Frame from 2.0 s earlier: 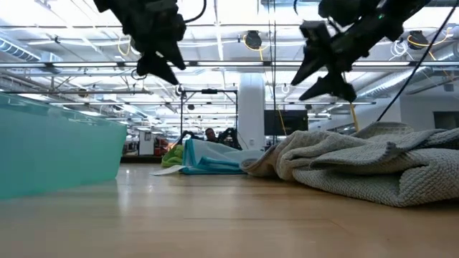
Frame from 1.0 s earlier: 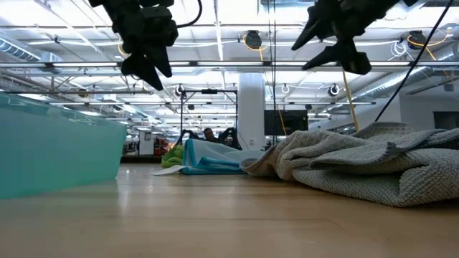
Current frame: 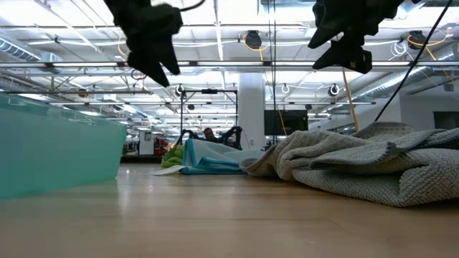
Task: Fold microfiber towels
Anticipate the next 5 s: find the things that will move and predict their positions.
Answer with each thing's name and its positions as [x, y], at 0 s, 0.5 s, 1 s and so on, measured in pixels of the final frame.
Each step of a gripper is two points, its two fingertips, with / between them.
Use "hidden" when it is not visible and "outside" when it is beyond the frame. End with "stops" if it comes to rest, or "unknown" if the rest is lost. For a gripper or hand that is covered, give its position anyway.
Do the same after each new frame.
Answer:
robot's left gripper: [168, 88]/[178, 76] [203, 118]/[210, 113] [201, 143]/[204, 140] [201, 120]/[205, 112] [219, 122]/[215, 120] [220, 158]/[215, 160] [218, 166]/[217, 168] [219, 159]/[218, 159] [206, 144]/[206, 145] [211, 143]/[210, 143] [197, 109]/[198, 102]
robot's right gripper: [311, 50]/[316, 68] [304, 60]/[313, 75] [295, 72]/[305, 84] [286, 101]/[297, 112] [292, 119]/[305, 129] [314, 111]/[327, 121] [314, 111]/[326, 120] [313, 111]/[326, 120] [312, 111]/[325, 120] [309, 110]/[321, 119] [300, 110]/[312, 121]

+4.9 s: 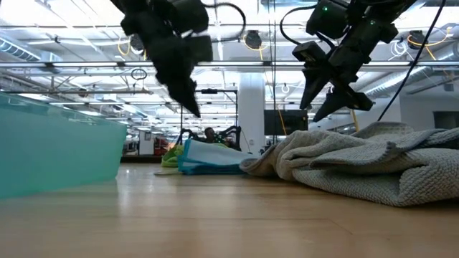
blue microfiber towel: [216, 159] [216, 159] [216, 159] [216, 158] [216, 154] [217, 149] [218, 147] [219, 146] [220, 146] [226, 148] [229, 157]
robot's left gripper: [199, 116]/[197, 108] [190, 128]/[191, 124] [199, 145]/[199, 140] [194, 150]/[194, 147] [199, 133]/[199, 133] [202, 126]/[201, 126] [204, 122]/[204, 122] [204, 123]/[204, 123] [203, 122]/[202, 122] [213, 116]/[213, 115] [212, 137]/[211, 136]
robot's right gripper: [303, 111]/[315, 121] [299, 111]/[311, 121] [299, 112]/[310, 121] [299, 112]/[310, 122] [271, 102]/[279, 113] [246, 118]/[247, 127] [249, 144]/[248, 148] [248, 143]/[247, 144] [253, 132]/[253, 132] [267, 142]/[267, 142] [281, 154]/[280, 155]

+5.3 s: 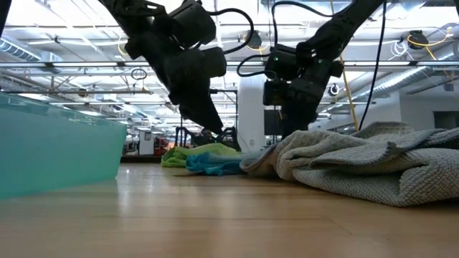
blue microfiber towel: [229, 163] [229, 163] [230, 163] [230, 163] [224, 158] [209, 147] [188, 109] [166, 77] [75, 54] [35, 82] [42, 98]
robot's left gripper: [219, 132]/[220, 126] [212, 132]/[221, 121] [197, 174]/[208, 166] [206, 180]/[208, 179] [207, 150]/[207, 150] [195, 123]/[194, 123] [180, 79]/[180, 79] [163, 44]/[163, 44] [84, 3]/[82, 1] [5, 28]/[3, 26] [17, 30]/[15, 29]
robot's right gripper: [283, 148]/[282, 153] [270, 116]/[273, 127] [263, 118]/[269, 127] [264, 119]/[269, 128] [258, 117]/[268, 129] [239, 98]/[247, 111] [218, 53]/[224, 70] [204, 20]/[204, 46] [189, 32]/[190, 58] [189, 27]/[190, 58] [186, 14]/[188, 52]

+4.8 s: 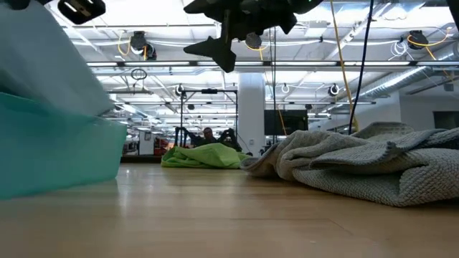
blue microfiber towel: [39, 82] [47, 127] [50, 149] [49, 151] [47, 153] [47, 154] [47, 154] [47, 154] [58, 152] [62, 152] [63, 153]
robot's left gripper: [23, 14]/[21, 13] [29, 93]/[27, 93] [21, 146]/[16, 146] [35, 121]/[11, 119] outside outside outside outside [67, 166]/[66, 165] [102, 153]/[102, 153] [54, 149]/[54, 148]
robot's right gripper: [186, 13]/[186, 50] [188, 13]/[191, 53] [190, 13]/[193, 54] [193, 16]/[196, 57] [196, 17]/[199, 59] [196, 17]/[199, 59] [195, 16]/[199, 59] [195, 16]/[200, 59] [199, 20]/[204, 63] [202, 22]/[206, 65] [204, 30]/[208, 71]

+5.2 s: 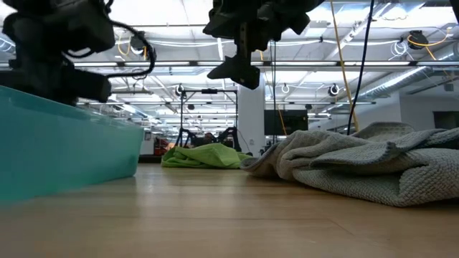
robot's left gripper: [47, 164]/[47, 164] [75, 110]/[74, 109] [11, 157]/[10, 157] [49, 177]/[48, 177] [84, 156]/[83, 156] [68, 159]/[67, 158] [81, 160]/[81, 160] [94, 156]/[94, 156] outside outside outside
robot's right gripper: [206, 34]/[211, 76] [205, 34]/[211, 75] [205, 34]/[211, 75] [206, 33]/[211, 75] [168, 36]/[181, 74] [162, 105]/[170, 118] [149, 129]/[150, 130] [142, 139]/[142, 139] [142, 138]/[142, 138] [135, 137]/[135, 137] [141, 128]/[141, 128]

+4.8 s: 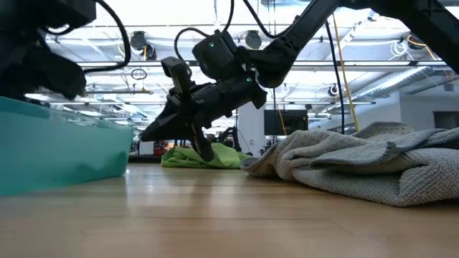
teal plastic bin: [59, 148] [58, 139] [58, 138] [59, 147] stops
robot's left gripper: outside outside outside outside [80, 73]/[79, 72] [171, 44]/[171, 43] [196, 50]/[196, 50] [215, 50]/[215, 49] [243, 70]/[245, 66] [228, 103]/[227, 101] [222, 144]/[216, 146]
robot's right gripper: [143, 139]/[143, 139] [132, 109]/[132, 109] [110, 119]/[110, 119] [111, 111]/[111, 111] [189, 82]/[189, 82] [266, 51]/[266, 51] [306, 49]/[306, 49] [322, 43]/[322, 43] [331, 37]/[331, 37] stops

